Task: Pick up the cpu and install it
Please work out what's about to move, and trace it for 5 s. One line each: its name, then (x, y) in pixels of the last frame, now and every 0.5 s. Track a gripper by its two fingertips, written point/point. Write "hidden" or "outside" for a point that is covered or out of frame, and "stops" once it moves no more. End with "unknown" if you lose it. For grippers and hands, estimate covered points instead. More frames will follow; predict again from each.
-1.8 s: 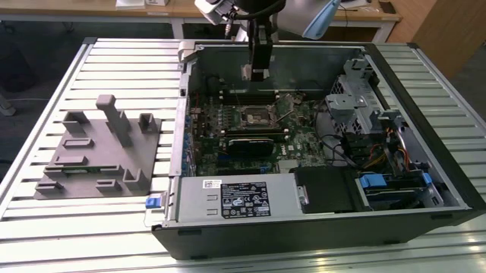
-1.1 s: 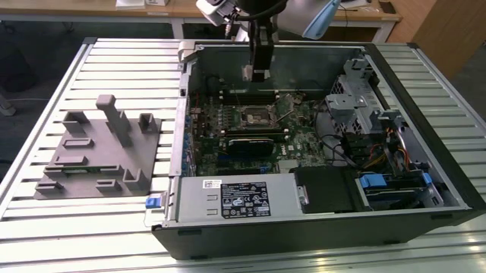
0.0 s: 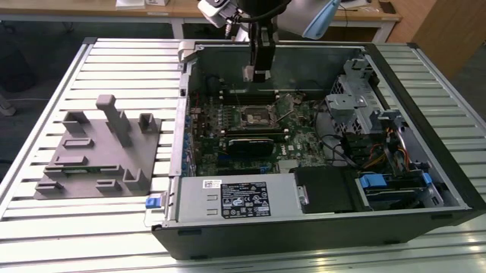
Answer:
square silver CPU chip: (257, 74) (257, 74) (257, 75) (257, 76) (258, 78) (259, 80) (259, 82) (259, 84) stops
gripper: (257, 91)/(255, 76) (258, 91)/(255, 76) (259, 91)/(255, 77) (258, 93)/(255, 78) (259, 95)/(255, 80) (260, 97)/(257, 82) (261, 99)/(257, 84) (261, 100)/(257, 86) stops

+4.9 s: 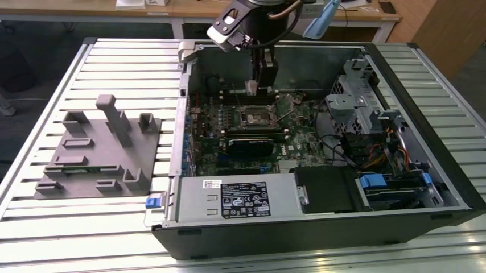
square silver CPU chip: (259, 87) (259, 88) (259, 88) (259, 89) (259, 89) (259, 91) (260, 93) (260, 95) (260, 96) (261, 99) (261, 101)
gripper: (260, 102)/(257, 88) (260, 102)/(257, 88) (260, 103)/(258, 89) (260, 103)/(258, 89) (260, 104)/(258, 90) (260, 105)/(258, 91) (260, 106)/(258, 92) (261, 108)/(259, 94) (261, 110)/(259, 96) (261, 112)/(259, 98) (261, 115)/(259, 101)

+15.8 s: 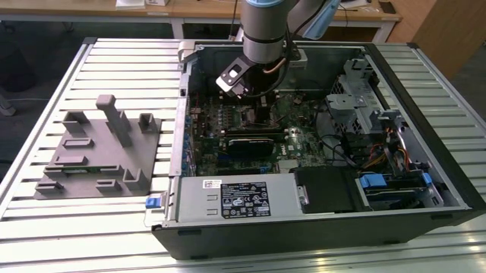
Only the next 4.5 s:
gripper: (259, 128)/(256, 113) (259, 127)/(256, 112) (259, 126)/(256, 111) (259, 124)/(257, 109) (259, 122)/(257, 110) (259, 119)/(258, 113) (258, 116)/(258, 115) stops

